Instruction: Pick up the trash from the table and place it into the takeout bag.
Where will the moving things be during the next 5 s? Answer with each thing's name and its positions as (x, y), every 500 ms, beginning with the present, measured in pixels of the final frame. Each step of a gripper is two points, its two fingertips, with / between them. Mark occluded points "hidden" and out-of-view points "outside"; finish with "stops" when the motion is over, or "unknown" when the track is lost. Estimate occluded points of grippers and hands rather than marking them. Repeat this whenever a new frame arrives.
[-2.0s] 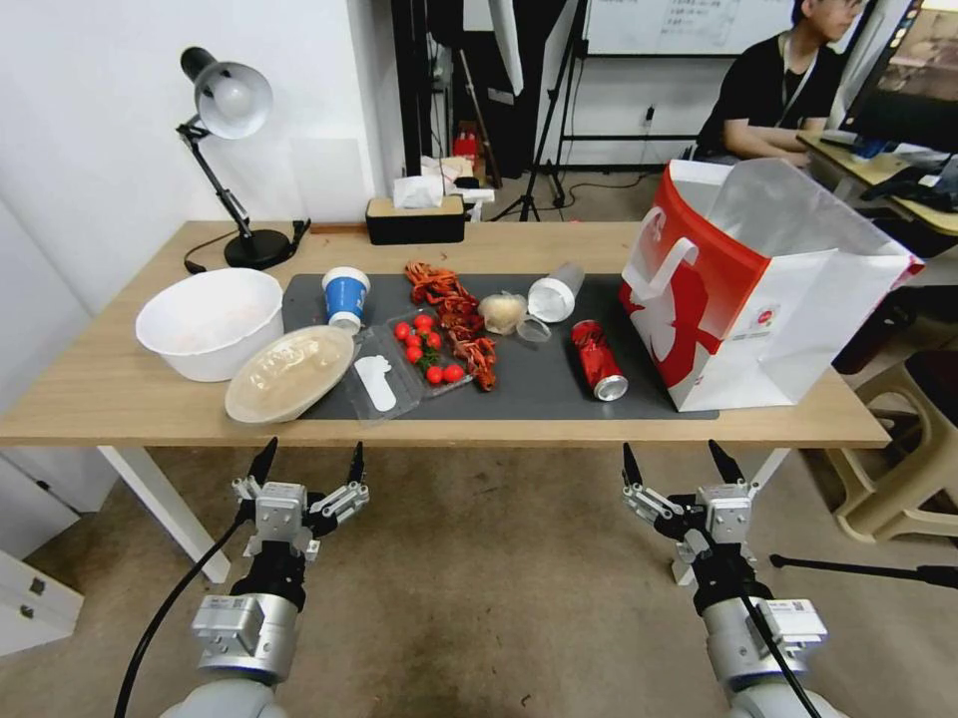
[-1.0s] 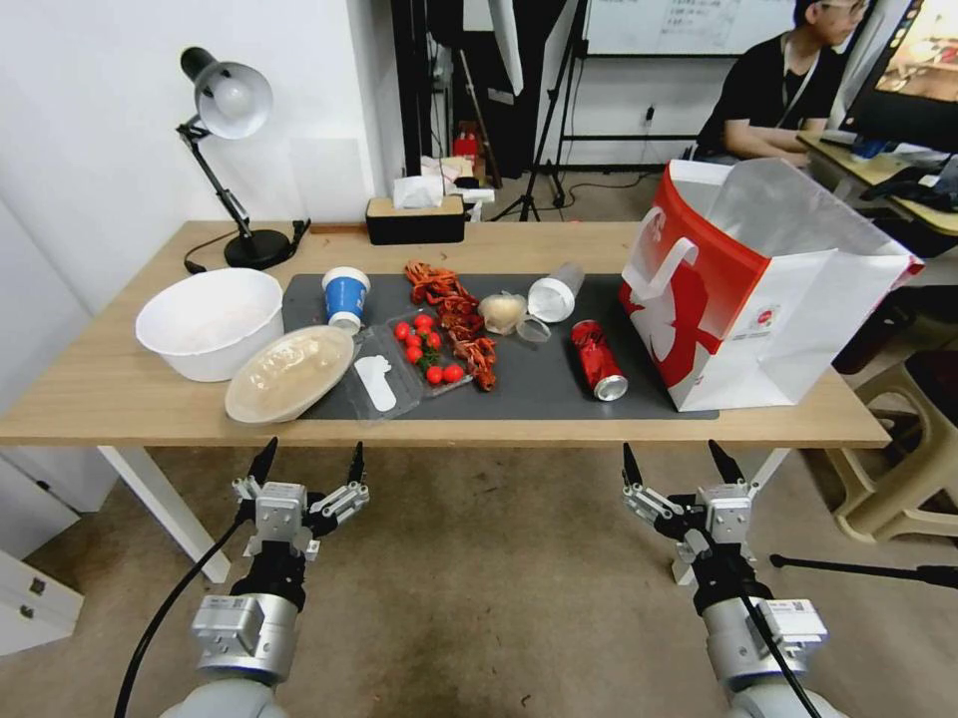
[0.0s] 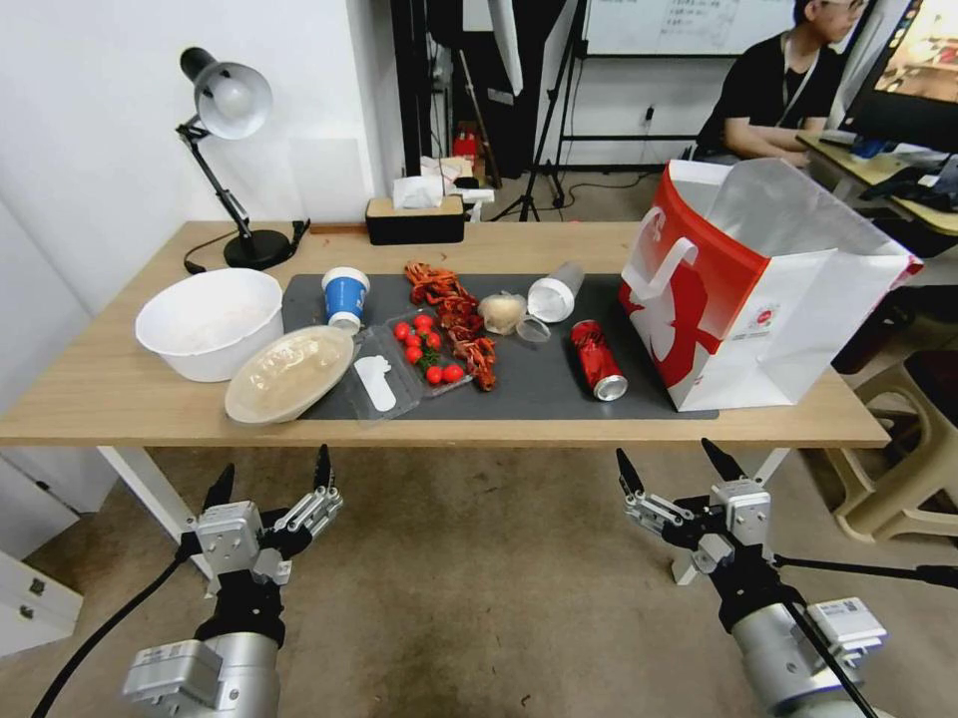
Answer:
crushed red soda can: (599, 361) (599, 361) (599, 361) (599, 361) (597, 359) (594, 357) (654, 283) (713, 208) (760, 148) hidden hidden
robot's left gripper: (235, 465)/(325, 446) (236, 476)/(324, 458) (237, 486)/(325, 466) (239, 488)/(325, 467) (237, 490)/(323, 469) (232, 490)/(317, 468) (226, 490)/(312, 467) (223, 490)/(310, 466) stops
robot's right gripper: (704, 438)/(622, 448) (685, 370)/(611, 379) (648, 322)/(585, 330) (635, 336)/(573, 339) (628, 353)/(569, 349) (609, 362)/(577, 358) (596, 318)/(573, 317) (778, 136)/(744, 136) (799, 165)/(737, 164) (766, 171)/(687, 168) (675, 241)/(604, 253)

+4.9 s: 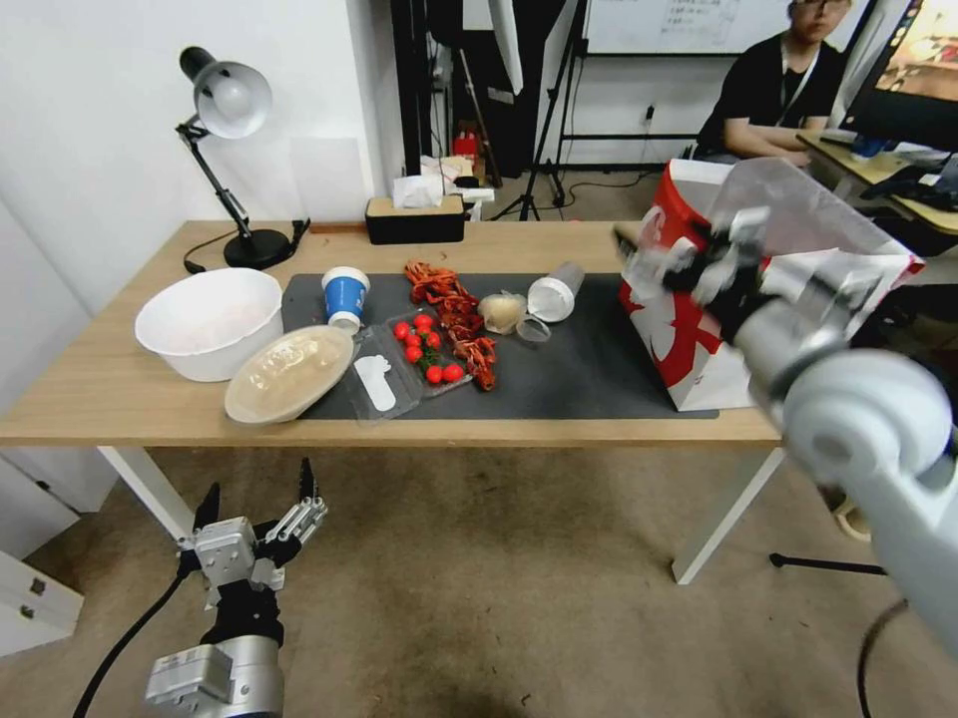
robot's right gripper: (694, 211)/(620, 220) (675, 330)/(602, 338) (683, 436)/(608, 440) (672, 430)/(598, 435) (630, 358)/(563, 365) (630, 322)/(563, 324) (617, 286)/(554, 286) (608, 281)/(548, 280) (601, 264)/(544, 261) (583, 268)/(529, 263) (589, 285)/(536, 280)

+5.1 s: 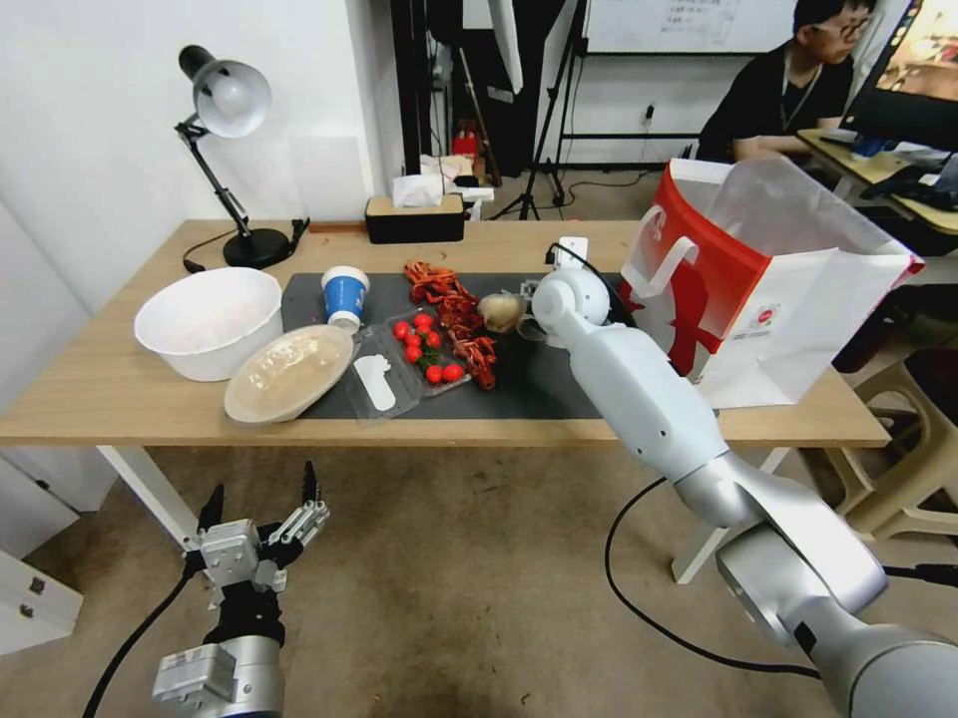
clear plastic cup with white lid: hidden hidden hidden (582, 244) (603, 186) hidden hidden hidden hidden hidden hidden
robot's right gripper: (588, 289)/(535, 284) (583, 305)/(530, 299) (588, 304)/(545, 298) (599, 274)/(555, 273) (598, 210)/(545, 213) (765, 150)/(694, 154) (821, 157)/(731, 156) (801, 164)/(711, 163) (734, 163)/(651, 165) (664, 253)/(590, 260) (687, 402)/(617, 406)

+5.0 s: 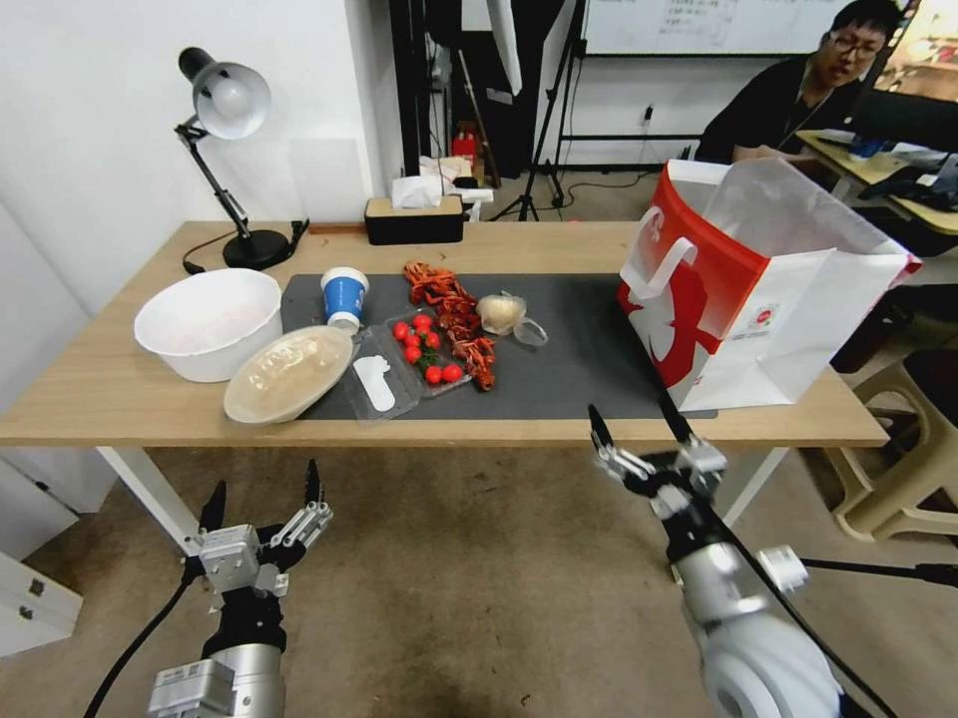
small sauce cup with hinged lid: (510, 317) (510, 317) (510, 317) (510, 317) (510, 316) (511, 315) (515, 294) (568, 198) (731, 156) hidden hidden
robot's right gripper: (687, 402)/(617, 406) (608, 318)/(547, 326) (550, 276)/(494, 282) (539, 292)/(485, 298) (528, 298)/(489, 301) (519, 303)/(508, 304) (520, 295)/(517, 295) (575, 174)/(571, 175) (776, 138)/(771, 138) (809, 153)/(754, 154) (802, 160)/(715, 161)

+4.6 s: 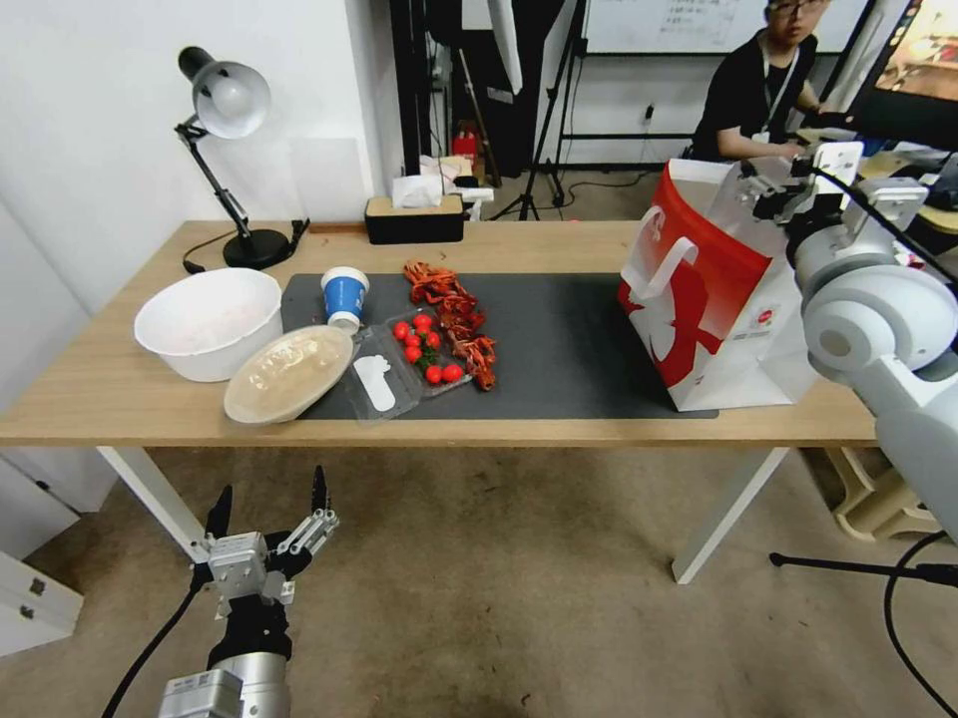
beige paper plate: (289, 374) (289, 374) (289, 374) (289, 374) (289, 374) (289, 374) (289, 374) (289, 374) (289, 374) (300, 370) (319, 336)
robot's left gripper: (232, 486)/(319, 467) (229, 481)/(316, 462) (222, 486)/(310, 464) (218, 480)/(306, 459) (217, 472)/(301, 450) (206, 447)/(283, 421) (210, 419)/(256, 374) (217, 405)/(263, 366) (241, 413)/(279, 374) (257, 397)/(273, 378) (258, 339)/(259, 339)
robot's right gripper: (809, 156)/(746, 157) (796, 154)/(709, 155) (686, 209)/(613, 214) (686, 307)/(616, 320) (661, 428)/(593, 437) (647, 457)/(579, 466) (643, 451)/(575, 460) (654, 442)/(585, 450) stops

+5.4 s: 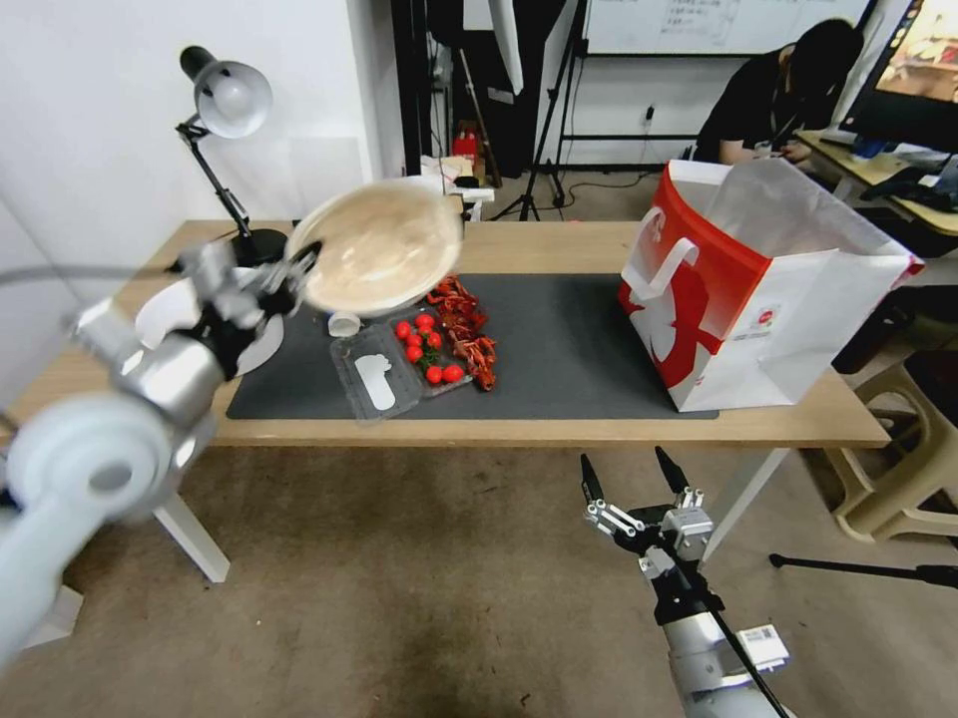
beige paper plate: (374, 248) (506, 127) (607, 151) (708, 174) (753, 197) (761, 219) (769, 241) stops
robot's left gripper: (323, 237)/(324, 237) (471, 108)/(472, 108) (695, 62)/(696, 63) (715, 131)/(716, 132) (719, 86)/(753, 119) (636, 99)/(701, 149) (432, 188)/(497, 217) (375, 239)/(440, 265) (286, 333)/(360, 341) (261, 354)/(333, 349) (300, 258)/(361, 257)
robot's right gripper: (658, 447)/(587, 455) (675, 450)/(601, 455) (703, 455)/(626, 455) (715, 454)/(638, 452) (710, 456)/(634, 455) (705, 455)/(629, 453) (697, 454)/(622, 453) (692, 453)/(618, 453) (703, 454)/(625, 452) (692, 453)/(614, 453) (685, 449)/(610, 453)

